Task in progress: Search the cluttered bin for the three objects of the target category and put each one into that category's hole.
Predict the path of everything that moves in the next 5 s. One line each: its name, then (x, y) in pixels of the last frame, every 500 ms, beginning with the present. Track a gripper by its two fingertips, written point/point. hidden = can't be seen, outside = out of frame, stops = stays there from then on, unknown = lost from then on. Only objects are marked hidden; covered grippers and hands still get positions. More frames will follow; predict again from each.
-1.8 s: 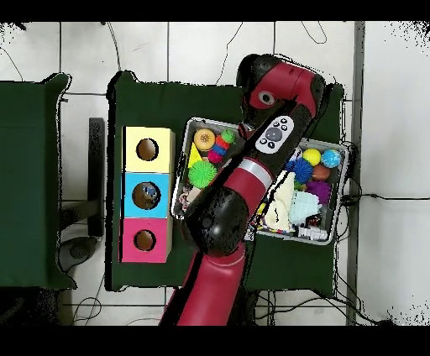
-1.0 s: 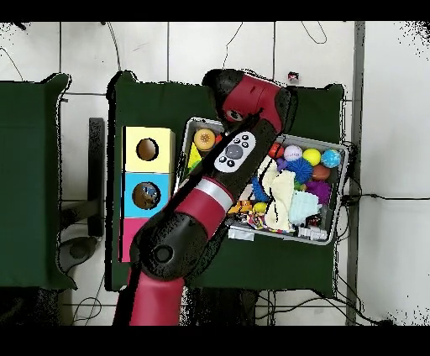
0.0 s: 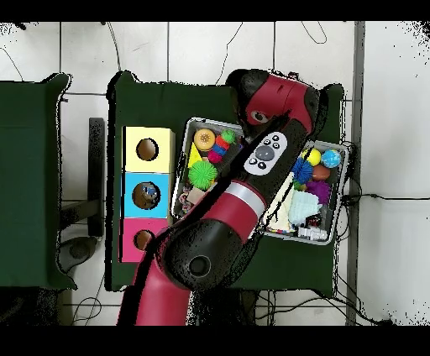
gripper: (269, 152)/(260, 160) (264, 152)/(255, 161) (271, 144)/(262, 153) (273, 148)/(264, 157) (268, 146)/(260, 155) (265, 148)/(257, 157) (257, 158)/(248, 166) (253, 160)/(244, 168) (251, 161)/(243, 168) (249, 168)/(249, 168) (251, 170)/(251, 170)

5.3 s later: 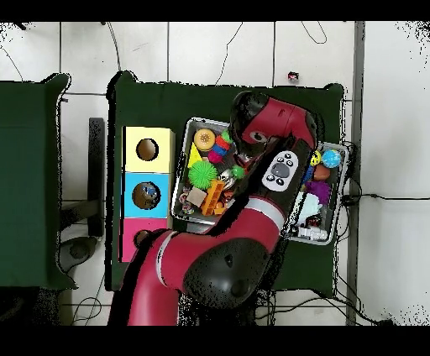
gripper: (254, 170)/(254, 170) (264, 163)/(264, 163) (264, 152)/(264, 152) (256, 142)/(256, 142) (248, 147)/(248, 147) (243, 146)/(241, 149) (250, 142)/(243, 151) (251, 142)/(244, 152) (252, 136)/(245, 146) (267, 132)/(262, 144) (266, 136)/(263, 149)

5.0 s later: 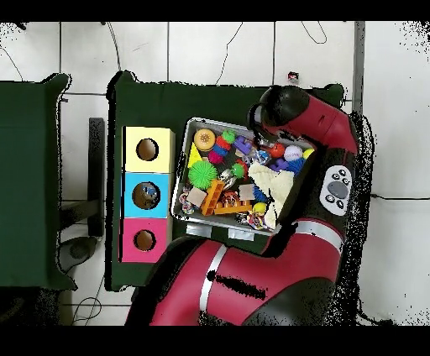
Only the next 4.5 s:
gripper: (267, 137)/(264, 149) (257, 136)/(254, 148) (247, 140)/(244, 152) (244, 148)/(242, 160) (243, 158)/(242, 170) (250, 163)/(249, 174) (255, 155)/(254, 167) (261, 153)/(259, 165) (259, 150)/(257, 162) (259, 150)/(257, 162)

